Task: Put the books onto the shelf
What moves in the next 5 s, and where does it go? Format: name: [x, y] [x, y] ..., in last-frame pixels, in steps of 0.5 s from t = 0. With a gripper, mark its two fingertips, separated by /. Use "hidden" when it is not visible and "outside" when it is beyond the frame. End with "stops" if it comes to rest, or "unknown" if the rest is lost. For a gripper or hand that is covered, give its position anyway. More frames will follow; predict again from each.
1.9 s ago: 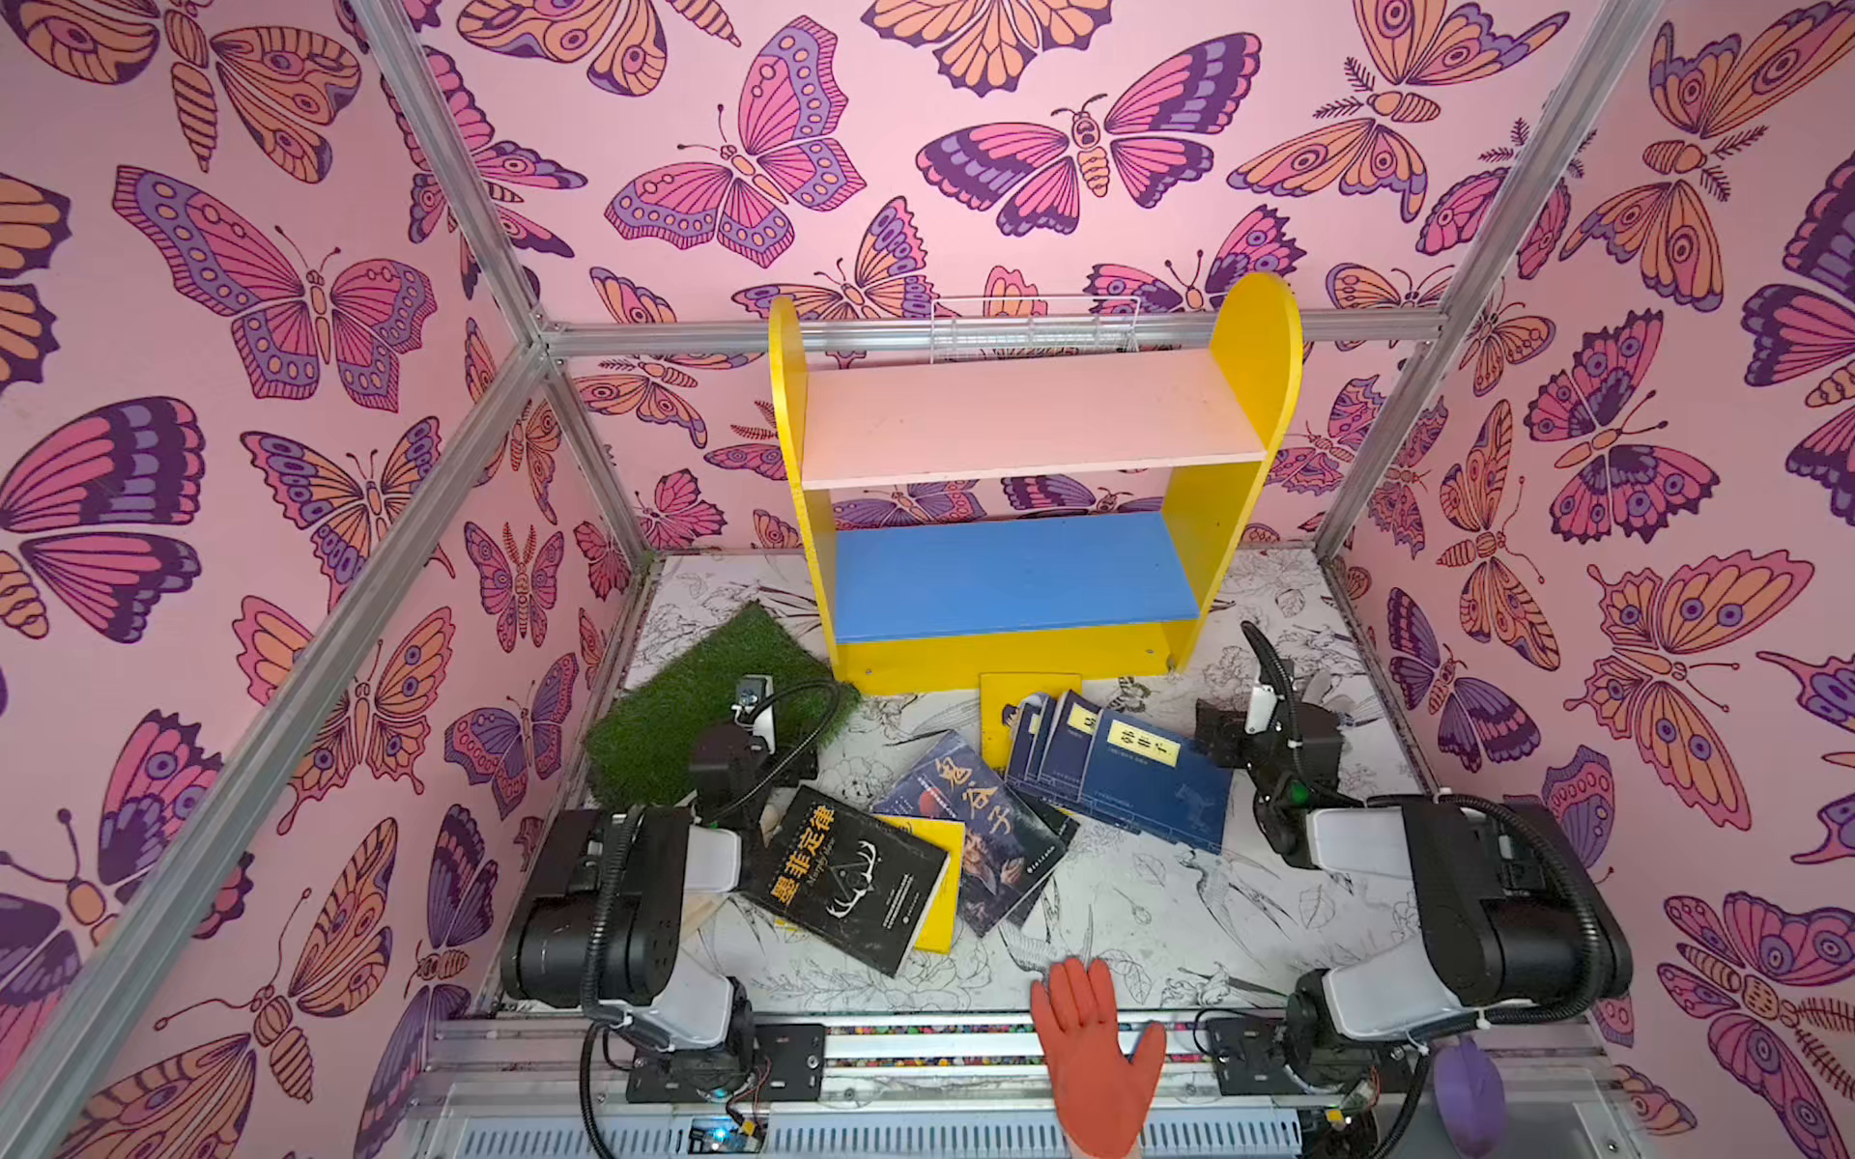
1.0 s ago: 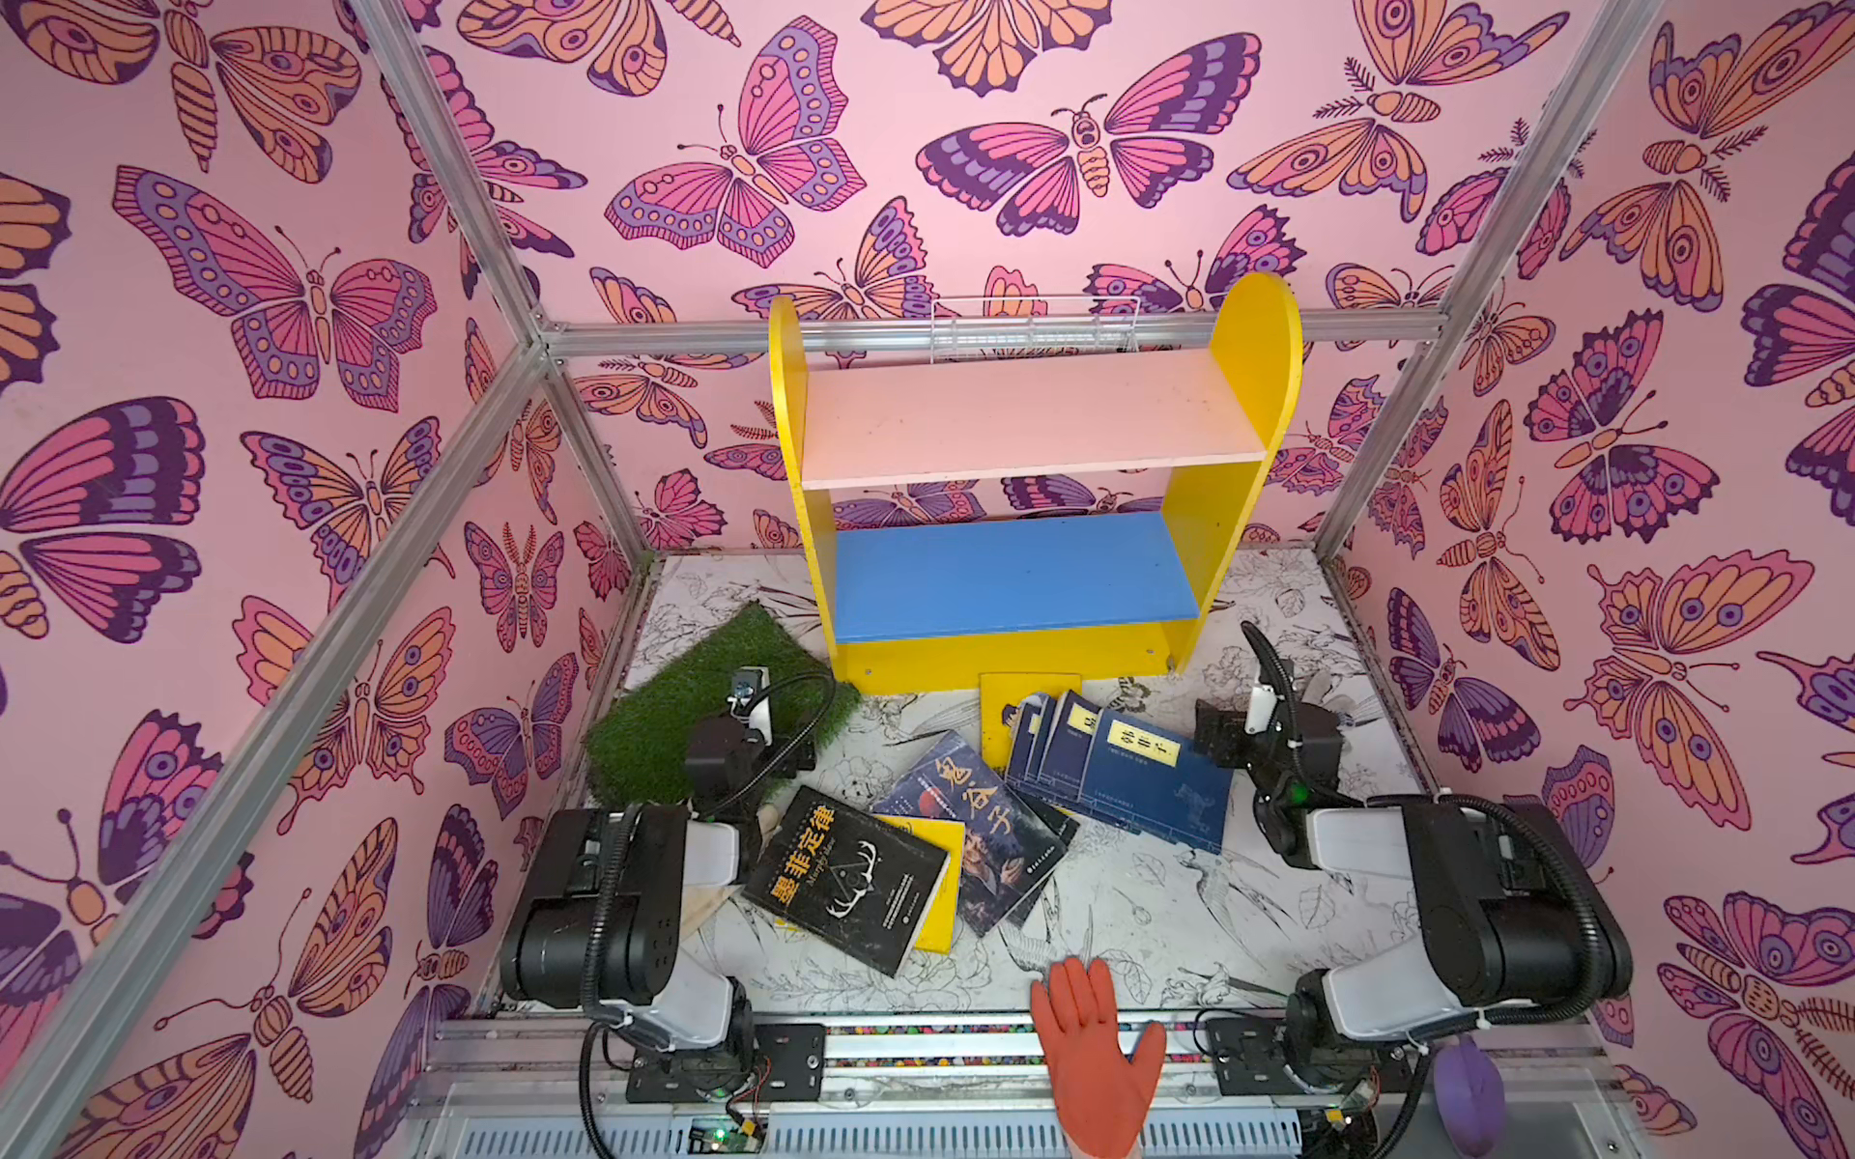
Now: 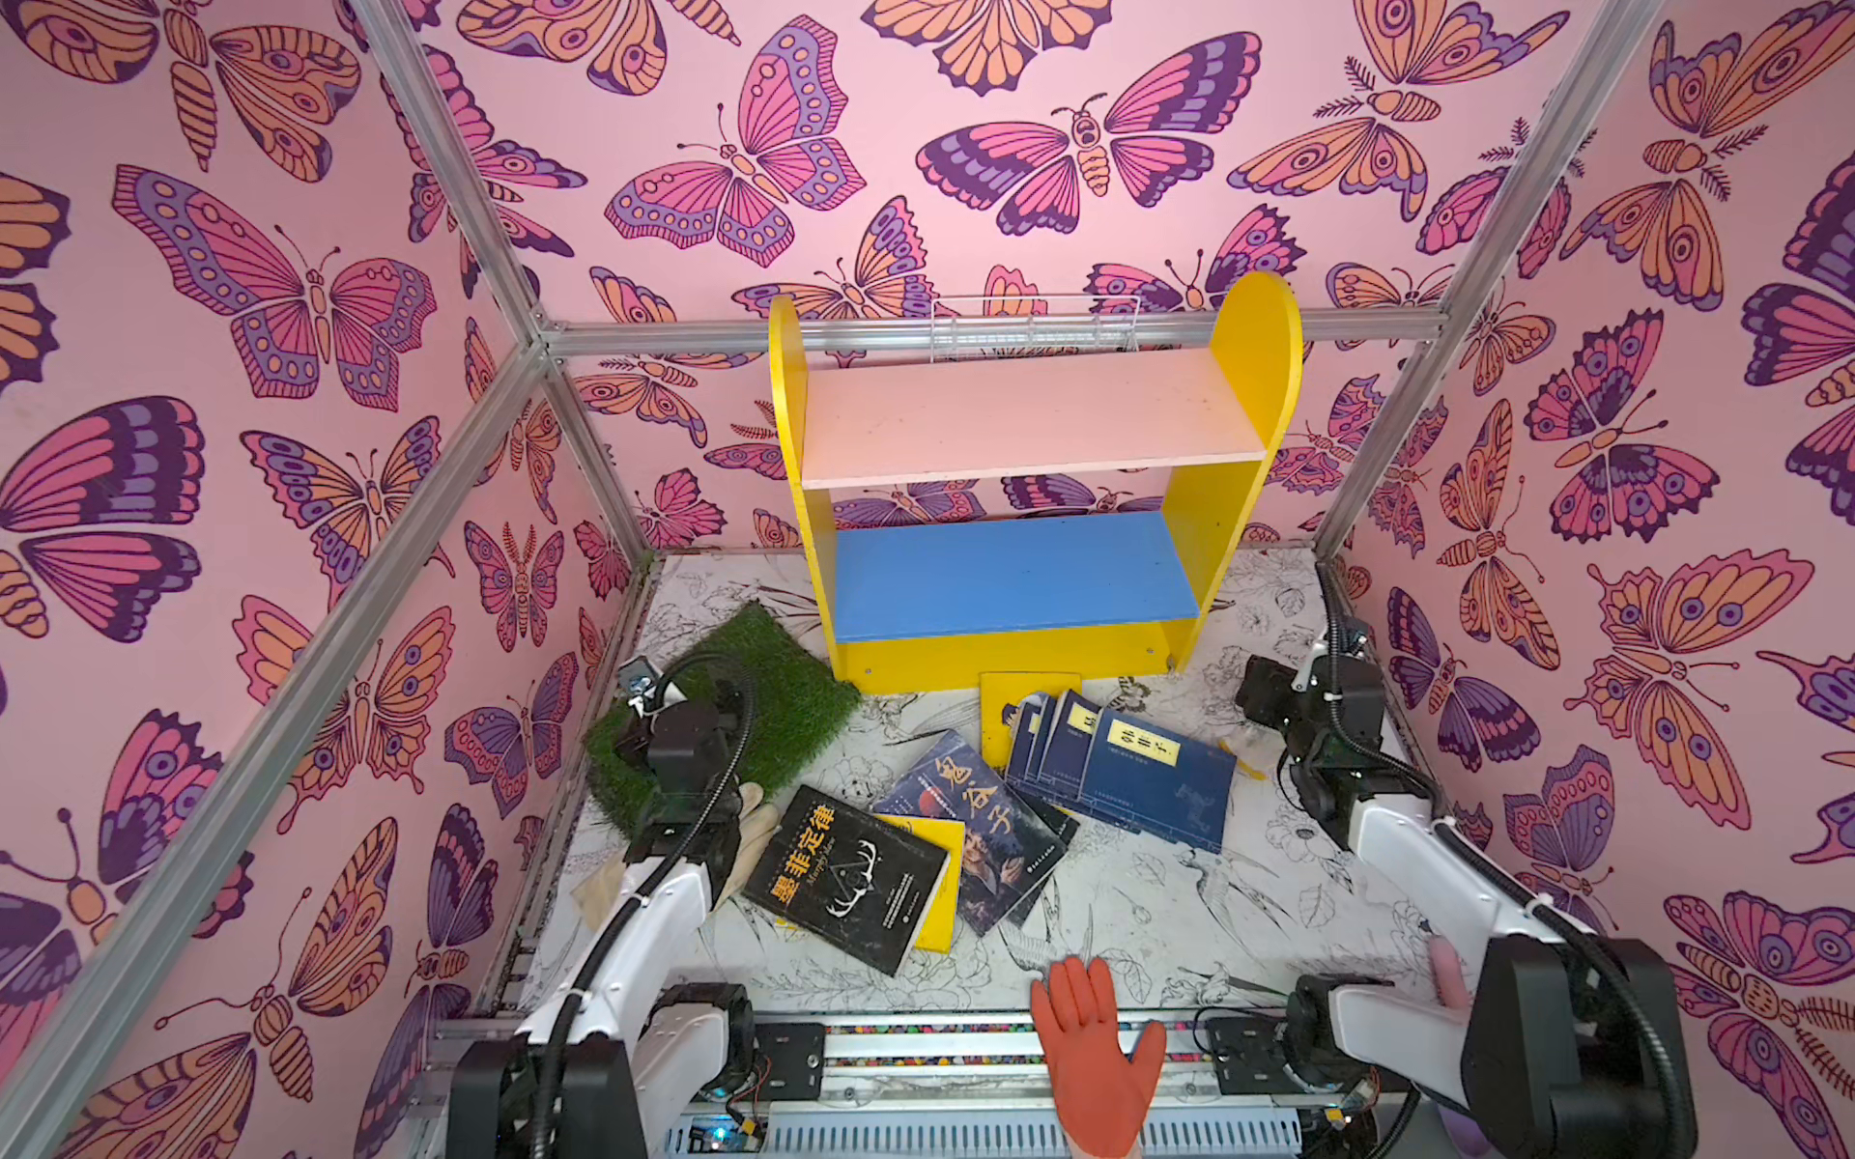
dark blue book with yellow label: [1156, 777] [1156, 777] [1156, 777] [1156, 779] [1161, 772] [1158, 734] [1136, 681] [988, 582] [954, 577] [908, 466] [885, 408]
robot's left gripper: [640, 711]/[711, 670] [825, 743]/[902, 732] [1061, 748]/[1116, 793] [1085, 773]/[1120, 797] [1079, 766]/[1101, 781] [1083, 773]/[1111, 791] [902, 723]/[942, 712] [789, 819]/[848, 774] [773, 826]/[832, 778] stops
robot's right gripper: [1252, 661]/[1302, 680] [1204, 780]/[1246, 815] [1177, 798]/[1211, 828] [1172, 811]/[1204, 839] [1182, 800]/[1203, 821] [1195, 758]/[1197, 760] [1172, 696]/[1174, 698] [1022, 592]/[1024, 594] [992, 583]/[994, 584] [947, 374]/[948, 376] [922, 411]/[924, 413]

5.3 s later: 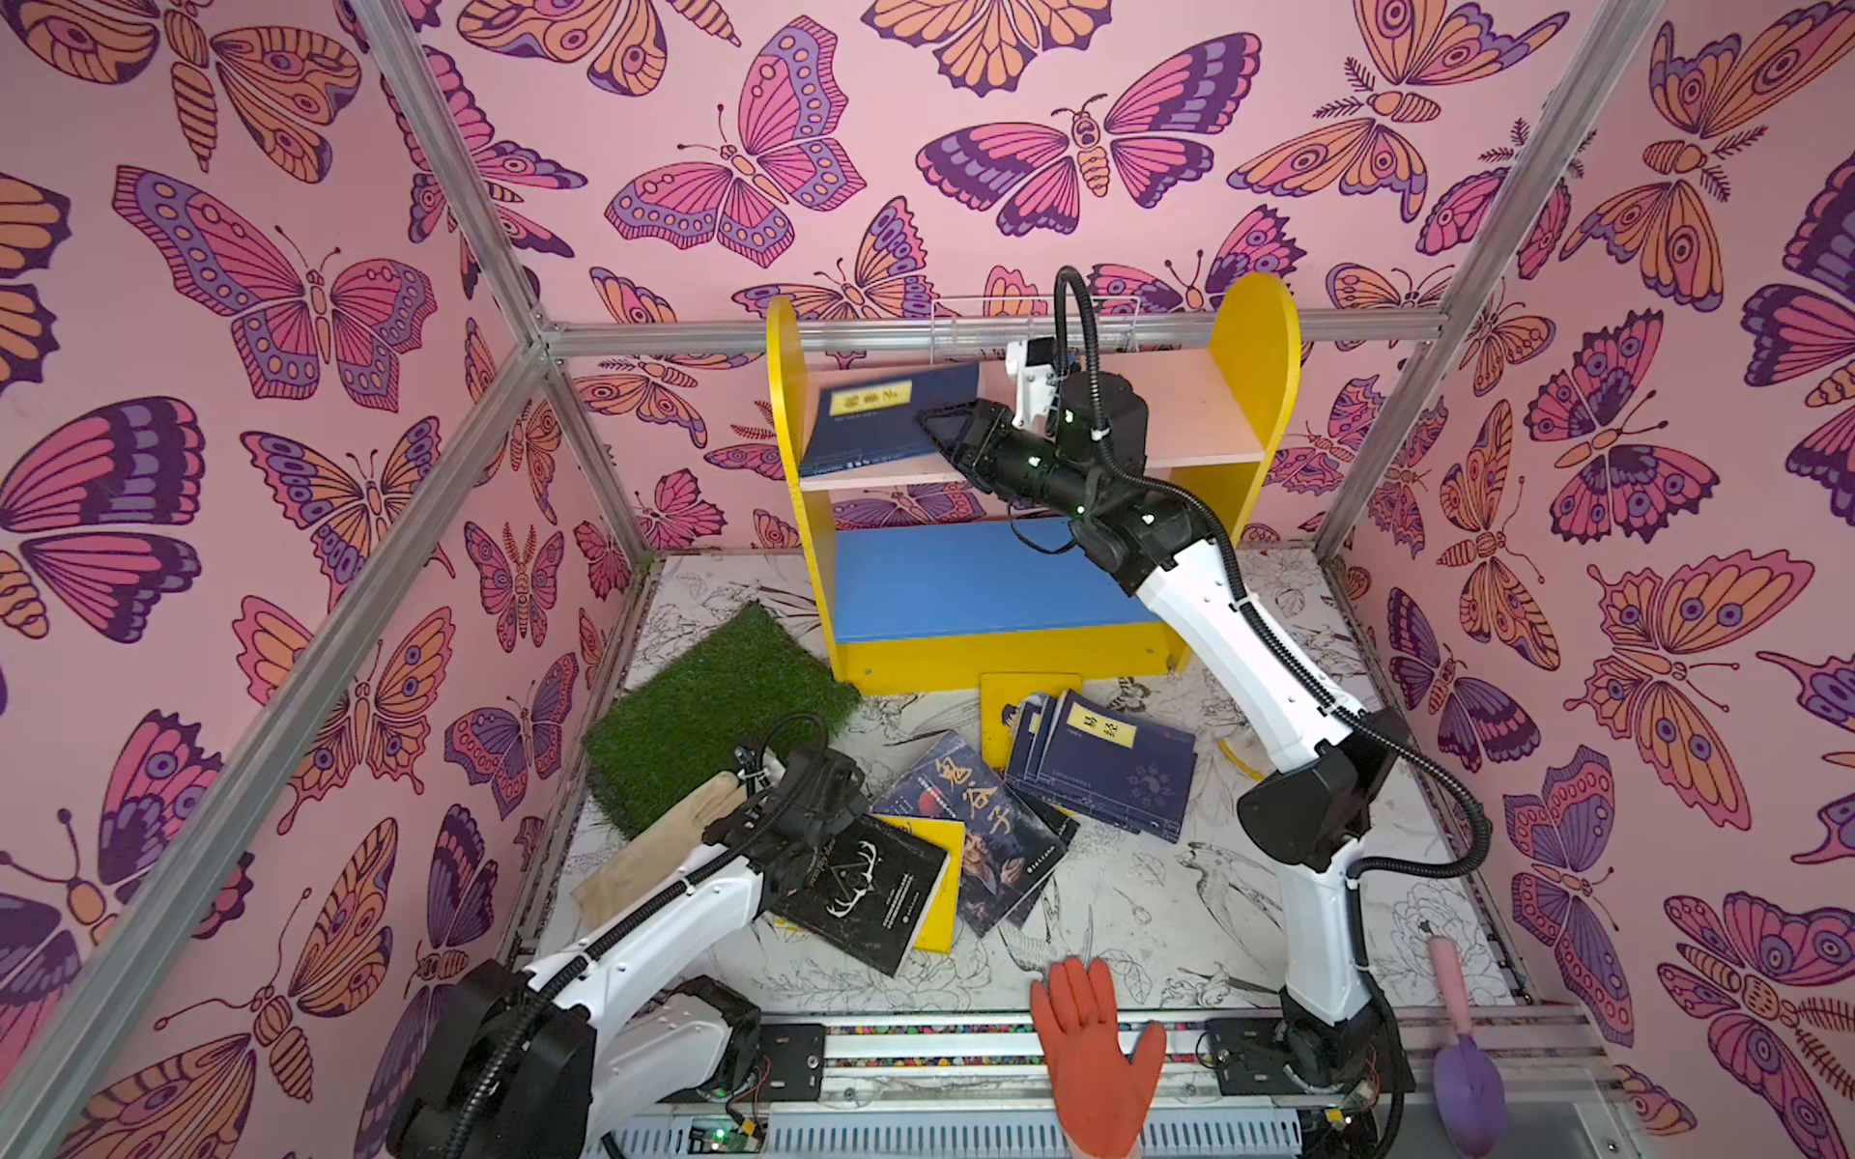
robot's left gripper: [779, 830]/[839, 783] [780, 831]/[839, 783] [782, 831]/[842, 783] [783, 830]/[843, 783] [787, 827]/[847, 781] [809, 811]/[871, 778] [817, 801]/[879, 771] [817, 802]/[879, 772] [816, 802]/[878, 772] [830, 802]/[897, 780] [980, 742]/[1044, 755]
robot's right gripper: [917, 415]/[931, 429] [929, 412]/[979, 434] [960, 426]/[1017, 430] [912, 425]/[957, 423] [894, 425]/[935, 420] [941, 398]/[977, 400] [930, 453]/[983, 438] [948, 461]/[1009, 442] [978, 464]/[1038, 447] [1072, 595]/[1136, 584] [1179, 817]/[1220, 845]

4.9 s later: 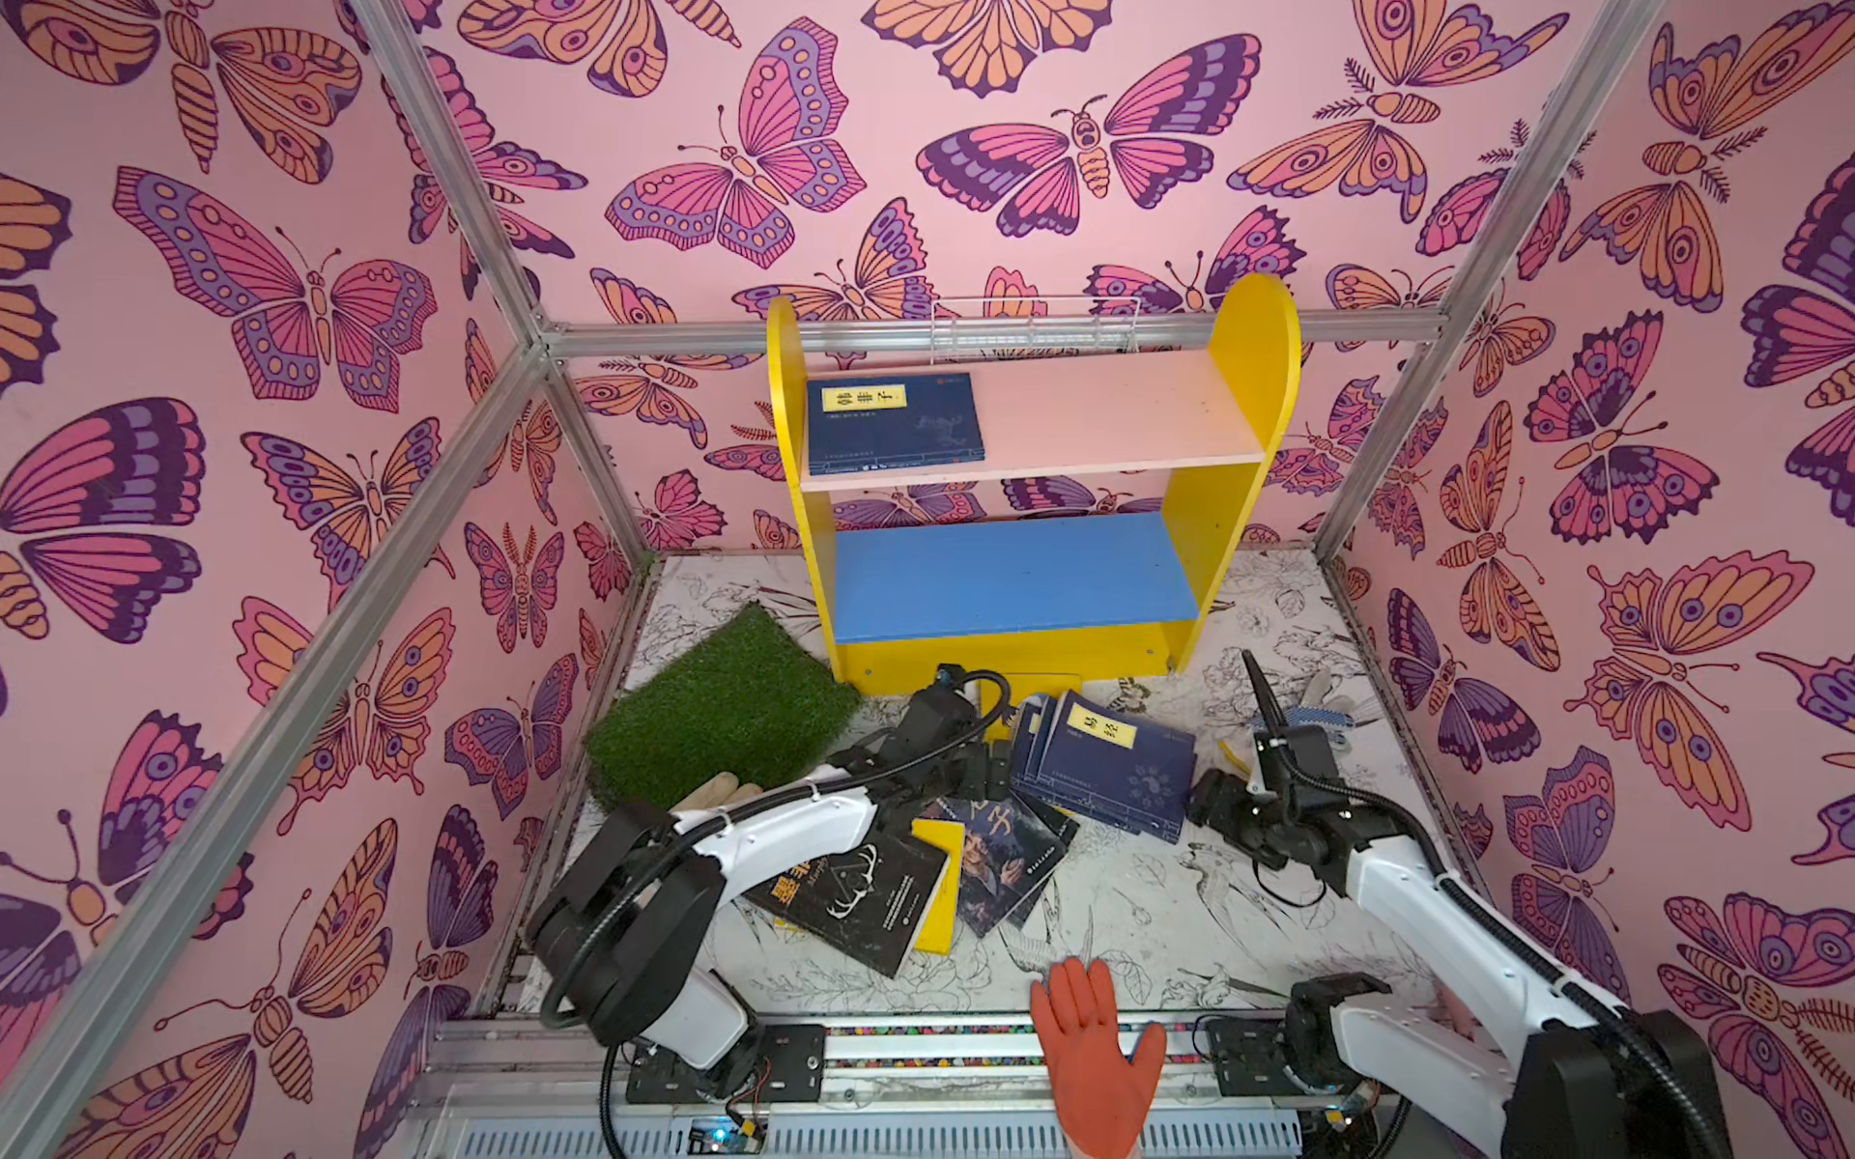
navy book with flower print: [1116, 765] [1119, 765] [1122, 766] [1103, 755] [1067, 732] [1030, 707] [1001, 683] [1001, 665] [993, 654] [1000, 624] [984, 494]
robot's left gripper: [946, 749]/[1012, 758] [1014, 752]/[1071, 766] [1018, 753]/[1071, 765] [1013, 751]/[1062, 758] [1005, 751]/[1018, 751] [969, 740]/[974, 740] [947, 709]/[951, 707] [951, 699]/[954, 698] [943, 697]/[946, 696] [871, 727]/[895, 702] [833, 771]/[863, 740]
robot's right gripper: [1184, 798]/[1230, 826] [1176, 798]/[1213, 821] [1159, 776]/[1193, 796] [1133, 768]/[1162, 788] [1091, 754]/[1119, 769] [1075, 748]/[1104, 764] [1063, 724]/[1085, 740] [1055, 695]/[1069, 706] [1055, 683]/[1056, 684] [1071, 675]/[1072, 676] [1080, 489]/[1081, 488]

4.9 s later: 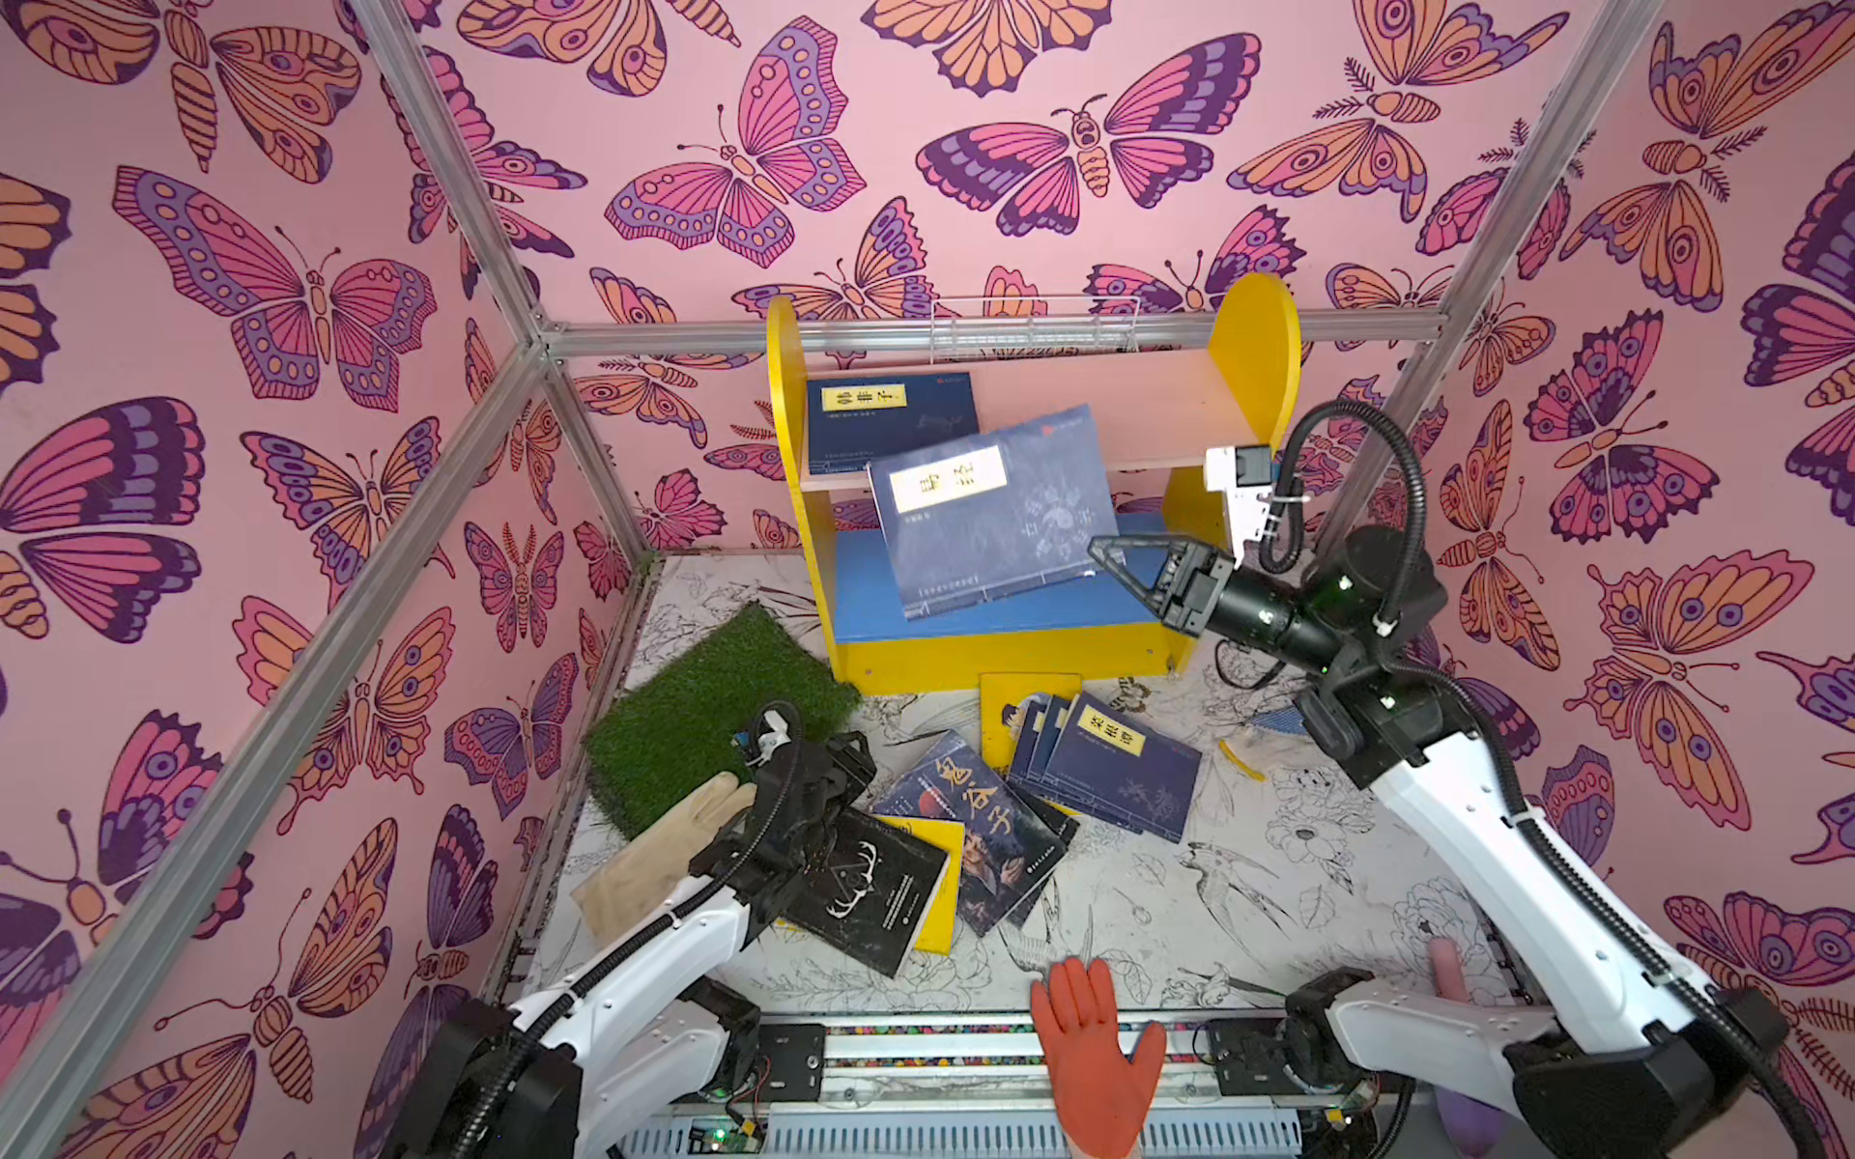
navy book with flower print: [994, 513] [944, 418] [916, 370] [890, 391] [890, 393] [892, 401] stops
robot's left gripper: [832, 765]/[860, 735] [836, 774]/[865, 744] [834, 774]/[864, 743] [833, 777]/[864, 746] [832, 778]/[863, 747] [832, 779]/[863, 748] [833, 780]/[863, 749] [832, 782]/[864, 751] [926, 743]/[970, 733] [1034, 753]/[1074, 761] [1036, 759]/[1063, 764]
robot's right gripper: [1094, 544]/[1095, 544] [1016, 394]/[1018, 396] [991, 393]/[993, 395] [960, 415]/[961, 418] [959, 419]/[960, 421] [960, 423]/[965, 429] [970, 419]/[989, 432] [1001, 454]/[1030, 461] [1175, 701]/[1209, 716] [1160, 807]/[1179, 830] [1155, 791]/[1170, 809]

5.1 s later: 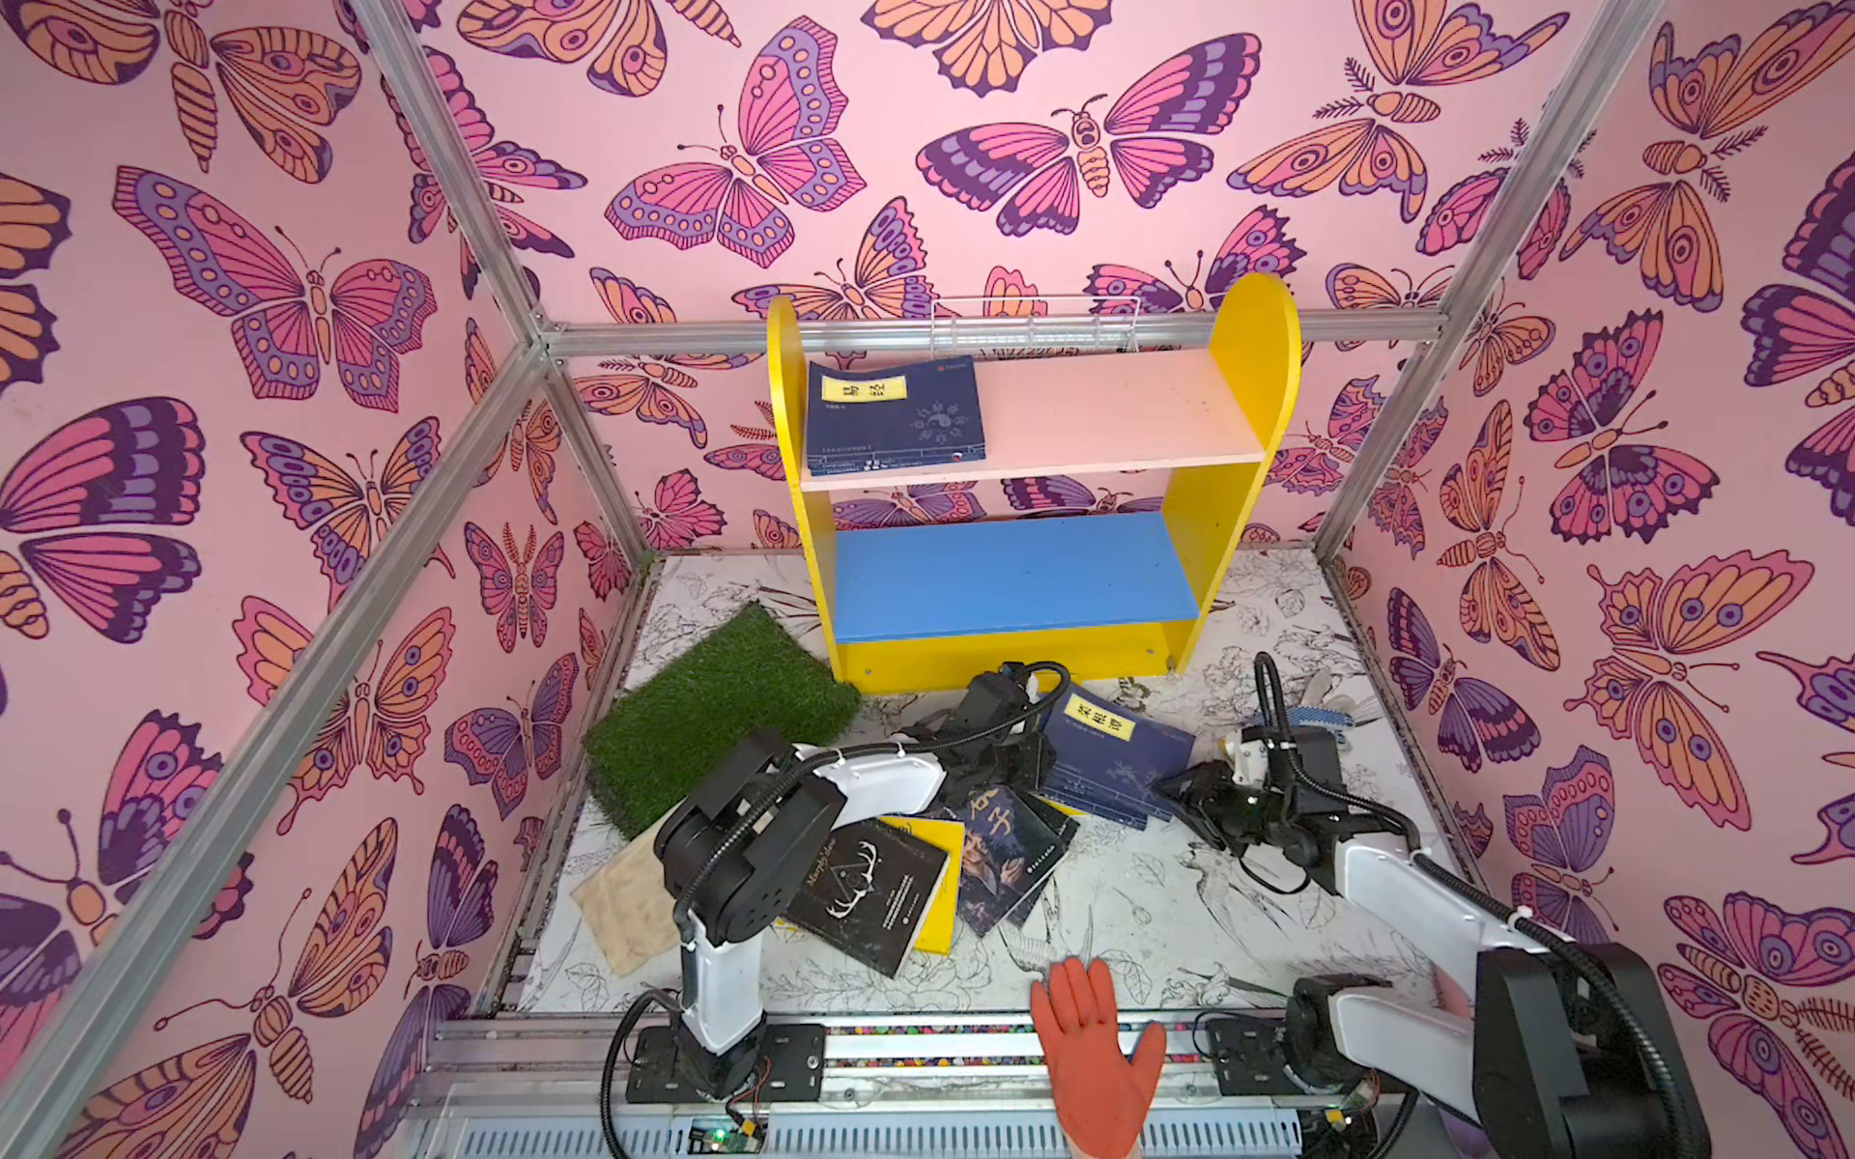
navy book with yellow label: [1116, 753] [1108, 734] [1111, 738] [1114, 745] [1117, 745] [1122, 746] [1120, 737] [1114, 717] [1110, 704] [1077, 661] [1057, 636]
robot's left gripper: [1034, 756]/[1058, 760] [1029, 747]/[1045, 749] [1030, 748]/[1044, 749] [1035, 750]/[1044, 751] [1042, 751]/[1047, 752] [1048, 754]/[1050, 755] [1041, 752]/[1043, 752] [1050, 760]/[1052, 760] [998, 753]/[1004, 752] [975, 706]/[1011, 694] [1005, 683]/[1009, 681]
robot's right gripper: [1154, 786]/[1168, 805] [1153, 742]/[1165, 757] [1151, 769]/[1167, 783] [1152, 780]/[1168, 794] [1150, 783]/[1172, 803] [1156, 791]/[1177, 809] [1163, 769]/[1175, 780] [1140, 728]/[1145, 735] [1151, 714]/[1154, 717] [1124, 672]/[1126, 674] [1089, 663]/[1091, 664]

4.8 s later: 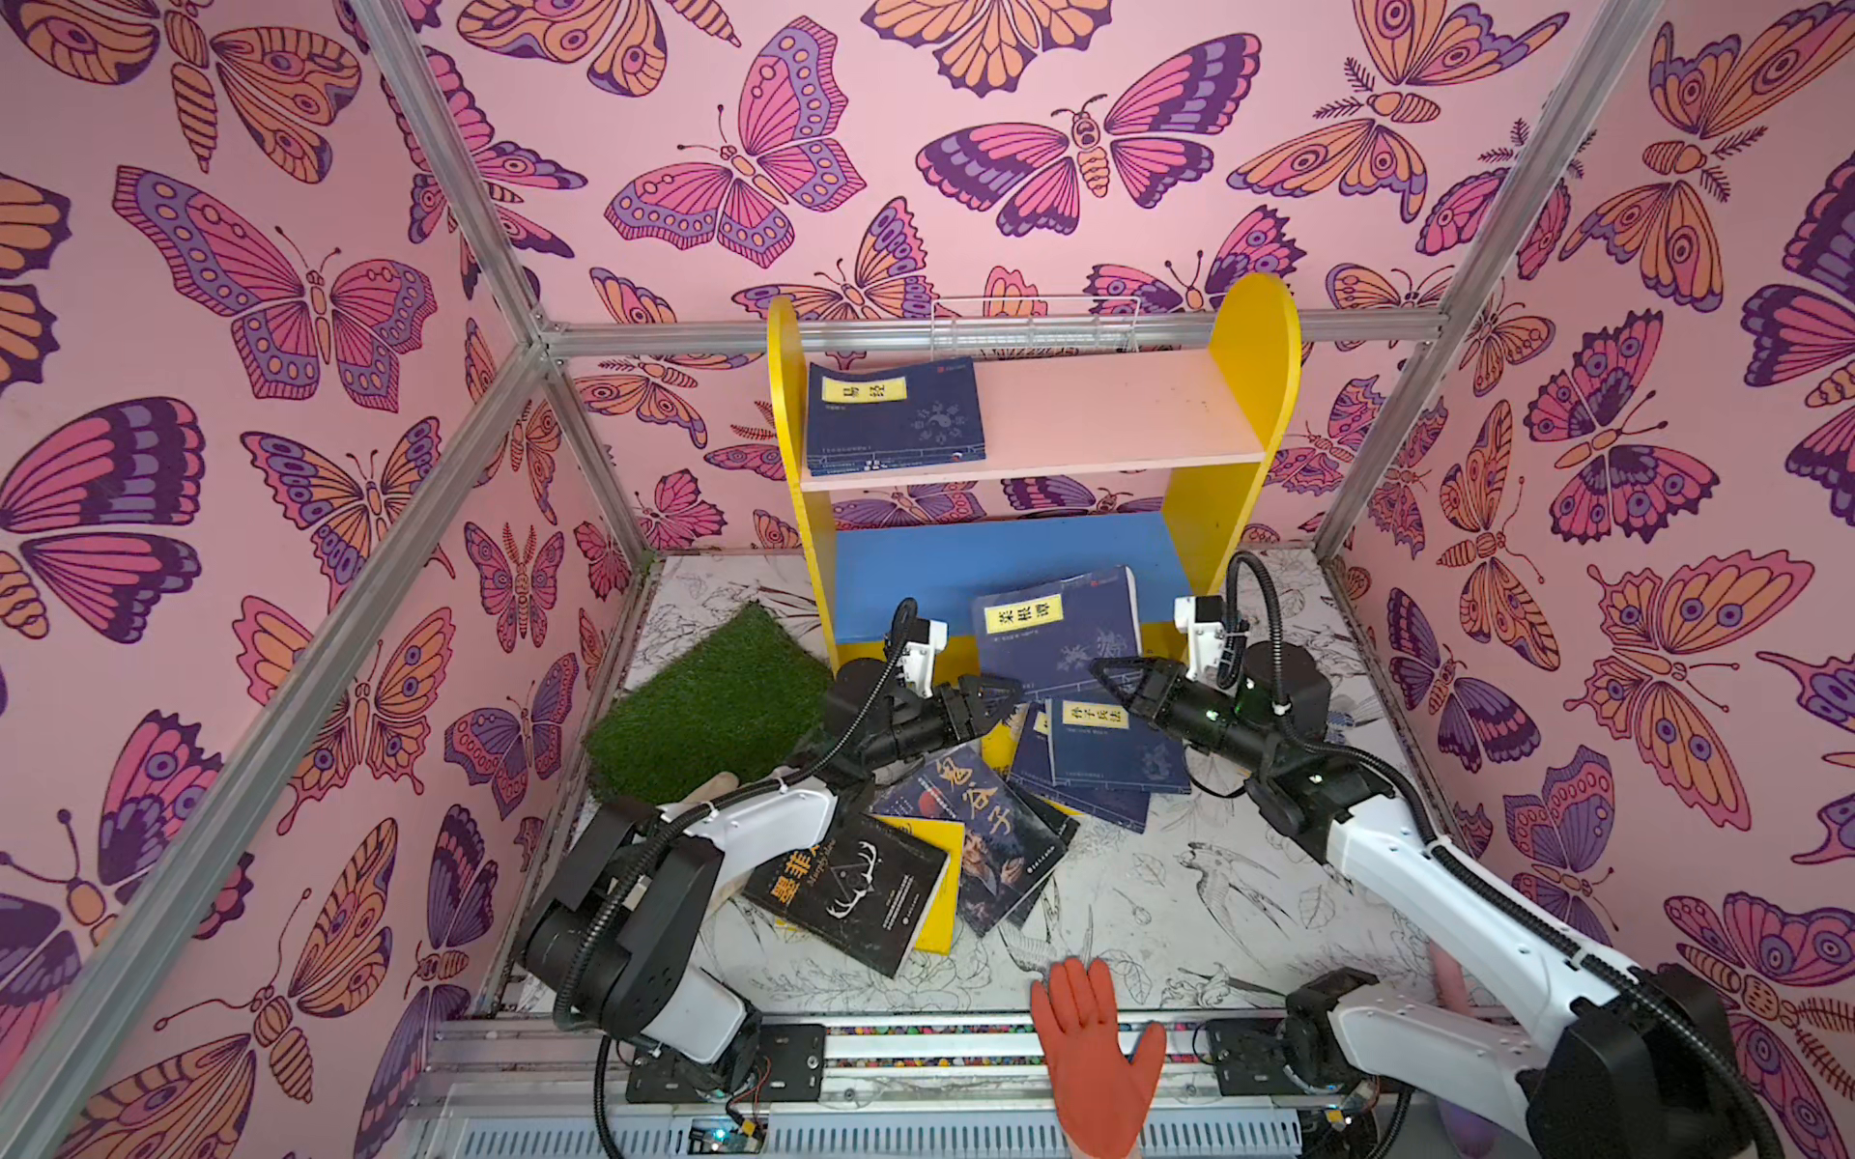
navy book with yellow label: [1058, 635] [1055, 637] [1046, 643] [1042, 643] [1038, 643] [1034, 641] [1030, 640] [1036, 604] [994, 435] [936, 365] [901, 385]
robot's left gripper: [1000, 699]/[1022, 690] [1004, 681]/[1006, 680] [998, 685]/[1000, 684] [992, 683]/[994, 682] [988, 685]/[990, 684] [983, 681]/[985, 680] [982, 683]/[985, 682] [918, 697]/[944, 681] [870, 736]/[902, 711] [867, 757]/[899, 730] [867, 762]/[899, 735]
robot's right gripper: [1094, 665]/[1096, 667] [1092, 664]/[1106, 677] [1117, 646]/[1126, 659] [1125, 673]/[1140, 686] [1115, 673]/[1120, 684] [1113, 673]/[1118, 686] [1101, 672]/[1103, 679] [1108, 655]/[1109, 657] [1098, 467]/[1098, 467] [1013, 387]/[1015, 389] [978, 400]/[980, 402]

